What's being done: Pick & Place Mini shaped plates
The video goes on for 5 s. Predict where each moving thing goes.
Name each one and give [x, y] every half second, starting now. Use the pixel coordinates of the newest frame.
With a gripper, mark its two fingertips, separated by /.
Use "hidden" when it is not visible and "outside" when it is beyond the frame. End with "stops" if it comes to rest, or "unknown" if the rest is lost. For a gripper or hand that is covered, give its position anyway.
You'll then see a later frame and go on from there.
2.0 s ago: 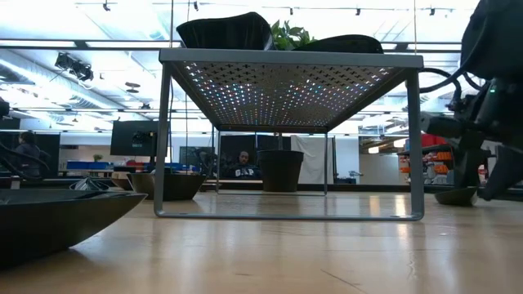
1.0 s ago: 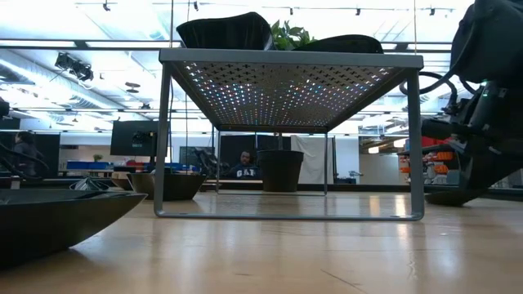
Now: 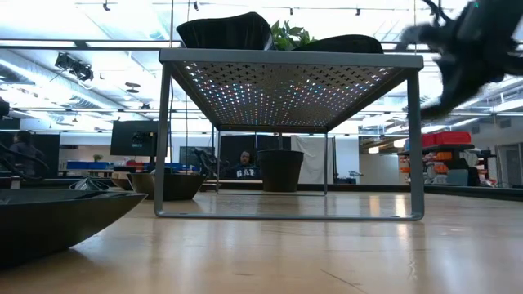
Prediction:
small black oval plate: [427, 113] [354, 42] [293, 27] [275, 34] hidden hidden hidden hidden hidden hidden hidden
robot's right gripper: [440, 113]/[440, 113] [366, 56]/[366, 56] [292, 35]/[292, 36] [259, 58]/[259, 58] [255, 80]/[255, 80] [263, 88]/[263, 88] [258, 100]/[258, 100] [258, 105]/[258, 105] stops

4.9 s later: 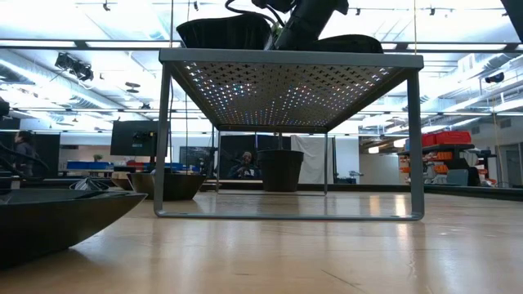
robot's right gripper: [260, 108]/[260, 108] [256, 106]/[262, 110] [258, 81]/[268, 87] [273, 70]/[283, 77] [332, 78]/[339, 84] [399, 99]/[402, 104] [447, 108]/[448, 116] outside outside outside outside

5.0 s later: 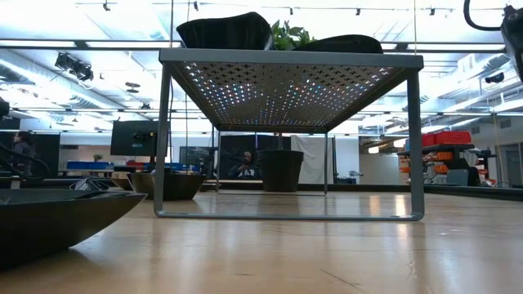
robot's right gripper: outside outside outside outside outside outside outside [313, 36]/[313, 36] [323, 63]/[323, 63] [315, 90]/[315, 90] [316, 97]/[316, 97]

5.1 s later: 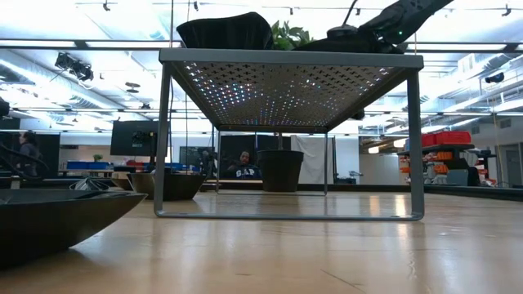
robot's right gripper: [318, 97]/[318, 97] [321, 97]/[321, 98] [321, 92]/[323, 100] [357, 66]/[358, 76] [412, 71]/[410, 83] [503, 105]/[494, 116] outside outside outside outside outside

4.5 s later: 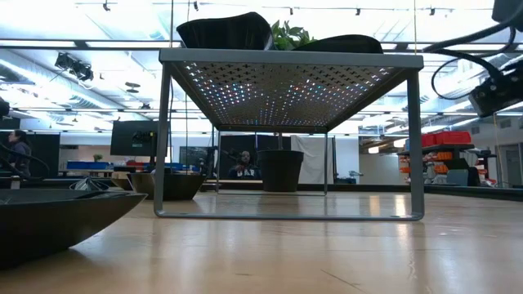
small black shaped plate: hidden hidden hidden hidden hidden hidden hidden hidden [507, 69] [462, 52] [371, 36]
robot's right gripper: outside outside outside outside outside outside outside outside outside [456, 53]/[456, 53] [362, 42]/[362, 42]

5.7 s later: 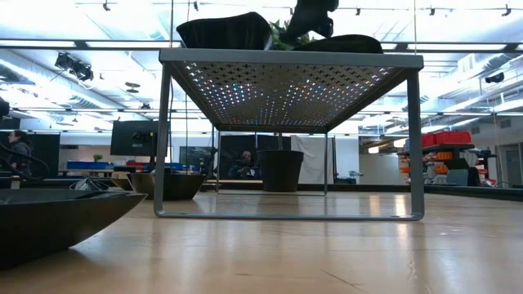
small black shaped plate: [283, 38] [273, 43] [276, 34] [273, 11] [272, 3] [254, 5] [252, 14] [253, 16] hidden hidden hidden
robot's right gripper: [289, 40]/[289, 40] [272, 37]/[272, 37] [266, 45]/[266, 45] [274, 17]/[274, 17] [275, 12]/[275, 12] [250, 9]/[250, 9] [256, 31]/[256, 31] [256, 25]/[256, 25] outside outside [445, 25]/[445, 25]

